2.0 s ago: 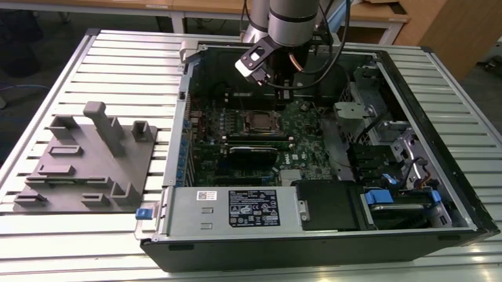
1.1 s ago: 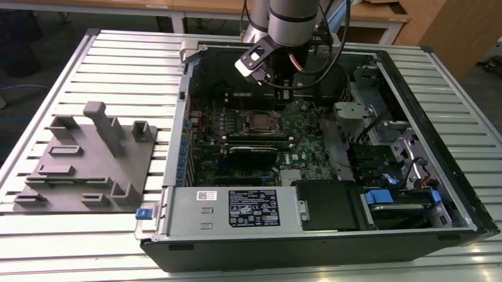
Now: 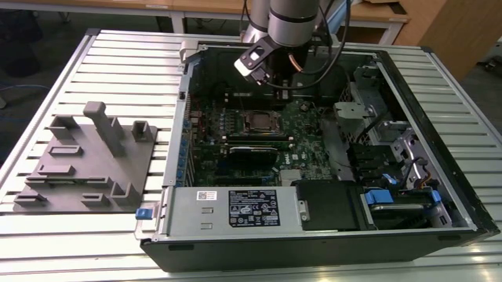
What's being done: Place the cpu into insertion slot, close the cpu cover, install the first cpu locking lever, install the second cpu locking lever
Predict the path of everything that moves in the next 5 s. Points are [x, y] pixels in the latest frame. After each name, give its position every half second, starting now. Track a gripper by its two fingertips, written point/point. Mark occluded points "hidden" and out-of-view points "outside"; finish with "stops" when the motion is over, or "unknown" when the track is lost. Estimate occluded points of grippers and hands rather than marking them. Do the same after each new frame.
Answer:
gripper: [276, 113]/[276, 113] [274, 113]/[274, 113] [274, 113]/[274, 113] [270, 113]/[270, 113] [267, 114]/[267, 114] [264, 115]/[264, 115] stops

